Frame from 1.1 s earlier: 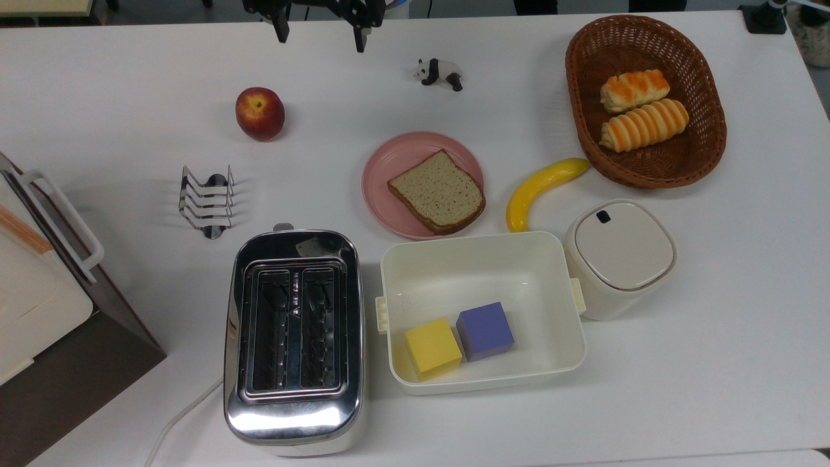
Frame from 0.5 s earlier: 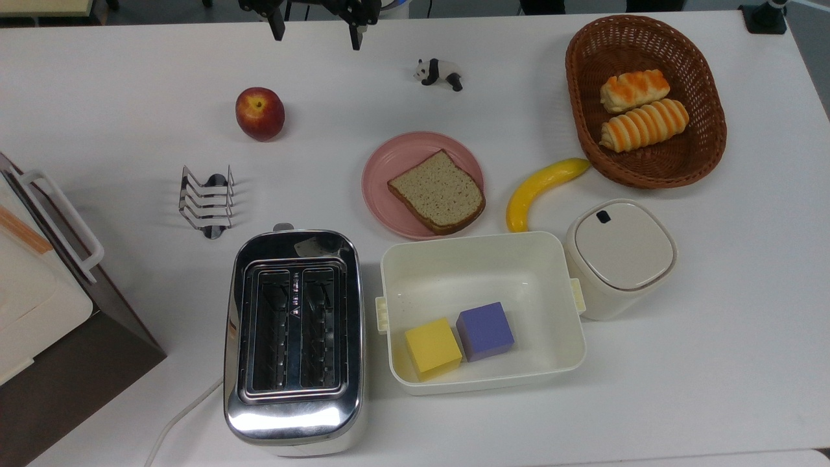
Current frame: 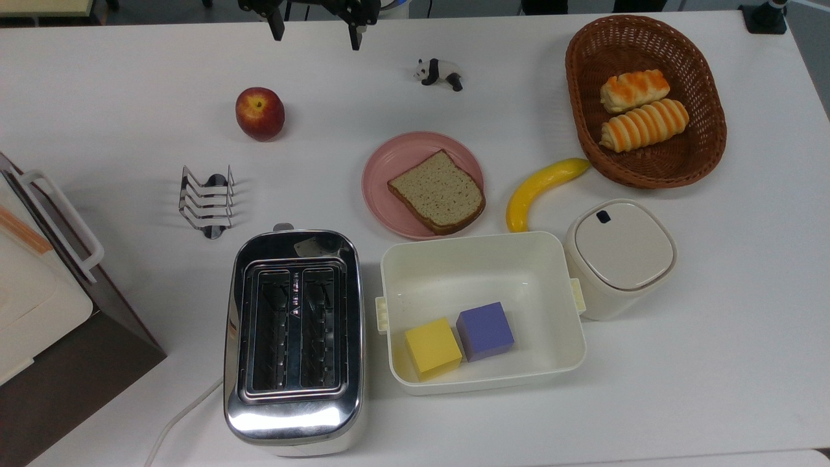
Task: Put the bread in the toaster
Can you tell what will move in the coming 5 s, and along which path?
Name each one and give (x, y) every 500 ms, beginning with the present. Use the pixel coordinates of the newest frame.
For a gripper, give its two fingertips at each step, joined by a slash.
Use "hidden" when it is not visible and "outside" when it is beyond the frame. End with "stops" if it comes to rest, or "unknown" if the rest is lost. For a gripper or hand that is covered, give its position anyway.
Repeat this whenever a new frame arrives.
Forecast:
gripper: (284, 35)/(355, 44) (283, 35)/(355, 45) (281, 41)/(353, 50) (272, 55)/(343, 63) (271, 55)/(343, 64) (266, 60)/(338, 67) (208, 64)/(279, 67) (184, 86)/(250, 86) (172, 147)/(231, 147) (181, 170)/(218, 170) (198, 175)/(207, 175)

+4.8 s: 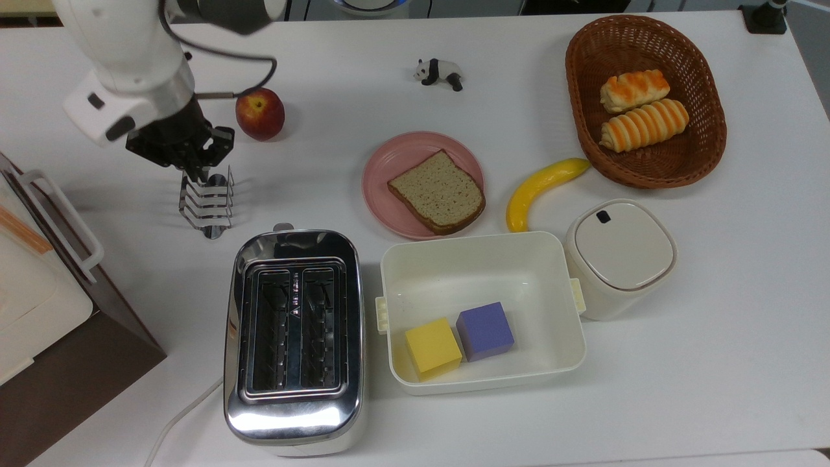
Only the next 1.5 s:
gripper: (195, 176)/(204, 176) (200, 199)/(213, 199) (257, 297)/(294, 299) (227, 232)/(305, 245)

